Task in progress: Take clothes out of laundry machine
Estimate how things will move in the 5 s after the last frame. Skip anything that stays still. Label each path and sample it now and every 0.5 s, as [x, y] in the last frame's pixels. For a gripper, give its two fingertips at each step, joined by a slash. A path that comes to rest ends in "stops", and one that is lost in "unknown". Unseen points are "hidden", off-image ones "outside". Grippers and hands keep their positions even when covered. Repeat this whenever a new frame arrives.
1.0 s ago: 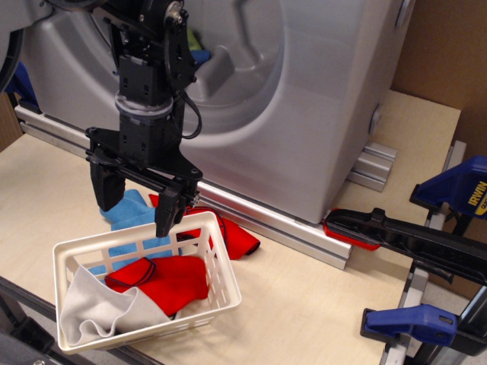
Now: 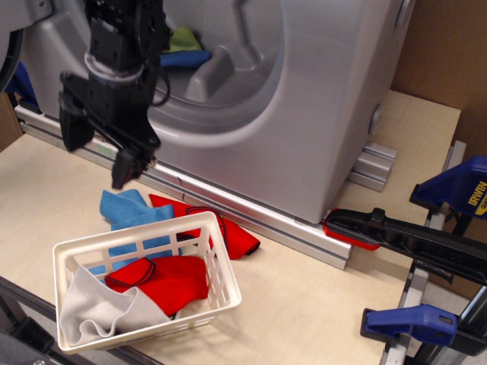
dark blue cloth: [162, 62] [162, 62] [162, 62] [163, 62] [165, 64] [150, 71] [126, 85] [154, 186] [183, 240] [162, 259] [161, 266]
green cloth: [163, 42] [163, 42] [163, 42] [163, 42] [166, 45] [150, 54] [123, 68] [155, 160] [190, 214] [155, 238] [137, 260]
black gripper: [72, 150]/[117, 188] [87, 80]/[122, 122] [99, 26]/[126, 70] [135, 34]/[156, 71] [151, 52]/[161, 73] [137, 69]/[143, 79] [110, 84]/[117, 93] [134, 184]/[142, 193] [163, 240]/[171, 248] [138, 262]/[148, 272] [91, 253]/[126, 293]

